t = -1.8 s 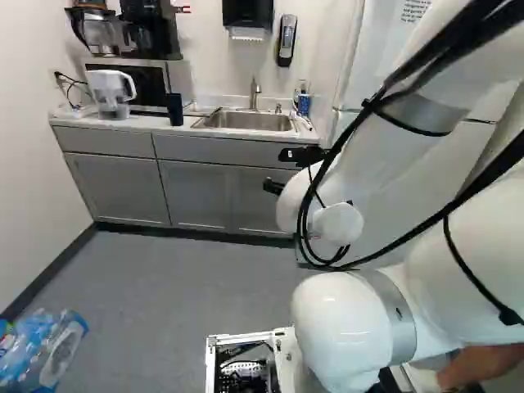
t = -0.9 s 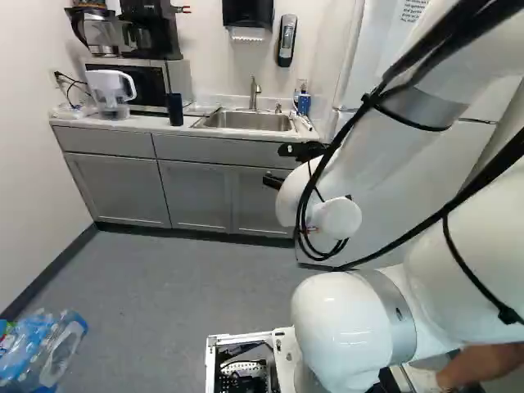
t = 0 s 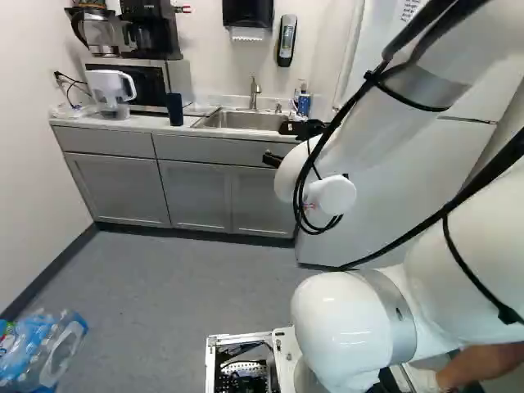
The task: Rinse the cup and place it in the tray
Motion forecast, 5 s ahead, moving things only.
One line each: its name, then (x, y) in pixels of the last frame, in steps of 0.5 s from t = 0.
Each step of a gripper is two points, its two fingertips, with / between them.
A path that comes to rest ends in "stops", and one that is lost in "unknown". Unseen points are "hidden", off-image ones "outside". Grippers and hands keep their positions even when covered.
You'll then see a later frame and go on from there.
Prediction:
robot gripper: (266, 155)/(311, 159) (266, 145)/(311, 149) (266, 133)/(311, 137) (266, 123)/(311, 127) (266, 115)/(311, 119) (266, 109)/(311, 113) (266, 103)/(311, 106) (266, 96)/(311, 99) (266, 89)/(311, 92) (266, 82)/(311, 85) (267, 74)/(312, 78)

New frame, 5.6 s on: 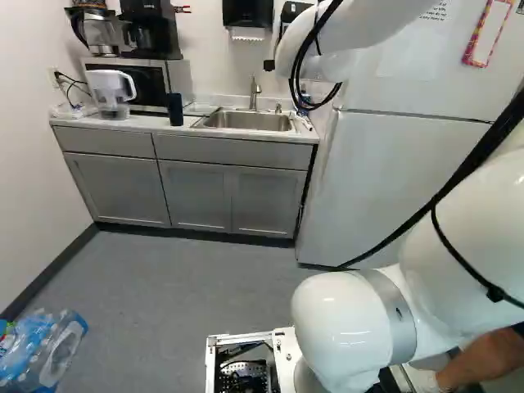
metal faucet handle: (254, 81) (254, 81) (254, 81) (254, 81) (260, 82) (269, 84) (287, 86) (306, 89) (324, 91) stops

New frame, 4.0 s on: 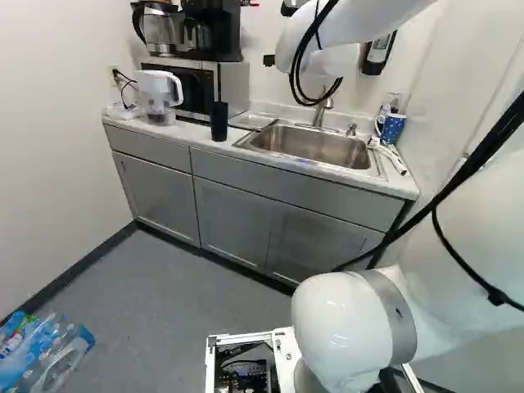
robot gripper: (267, 61)/(312, 65) (268, 61)/(313, 64) (269, 61)/(314, 64) (270, 61)/(314, 64) (276, 63)/(318, 67) (281, 70)/(321, 73) (285, 77)/(324, 80) (291, 82)/(328, 86) (294, 84)/(331, 88) (295, 81)/(331, 84) (295, 79)/(332, 83)

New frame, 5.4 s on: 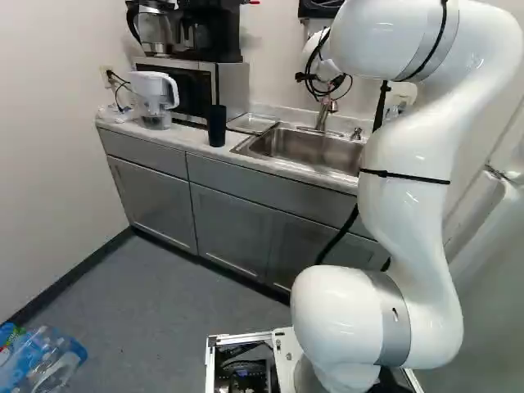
robot gripper: (297, 79)/(335, 83) (304, 81)/(342, 85) (308, 94)/(347, 98) (311, 114)/(349, 119) (311, 109)/(350, 114) (312, 96)/(352, 101) (311, 83)/(352, 88) (306, 80)/(346, 84) (301, 79)/(340, 84) (297, 81)/(334, 85) (296, 76)/(330, 81)

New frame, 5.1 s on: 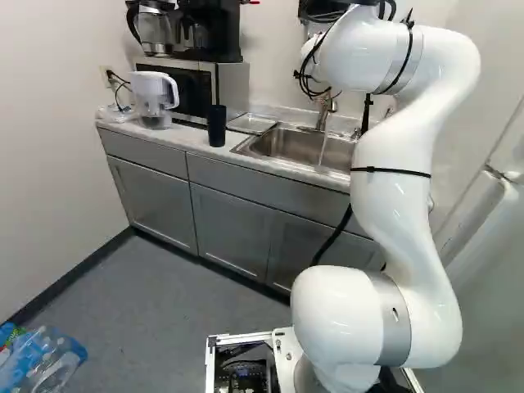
robot gripper: (296, 75)/(330, 79) (297, 75)/(334, 81) (302, 81)/(340, 86) (308, 87)/(347, 91) (306, 97)/(345, 100) (303, 107)/(341, 111) (300, 117)/(337, 121) (288, 118)/(325, 122) (276, 117)/(313, 121) (264, 118)/(300, 120) (251, 119)/(288, 120)

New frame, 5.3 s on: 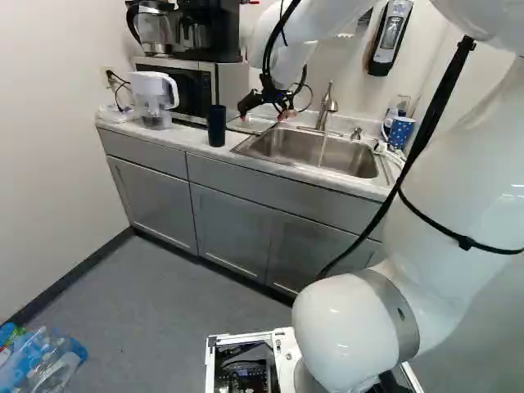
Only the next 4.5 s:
robot gripper: (243, 120)/(279, 120) (228, 120)/(266, 119) (217, 120)/(255, 119) (208, 120)/(245, 119) (206, 117)/(243, 118) (204, 115)/(241, 116) (206, 114)/(242, 116) (207, 114)/(243, 116) stops

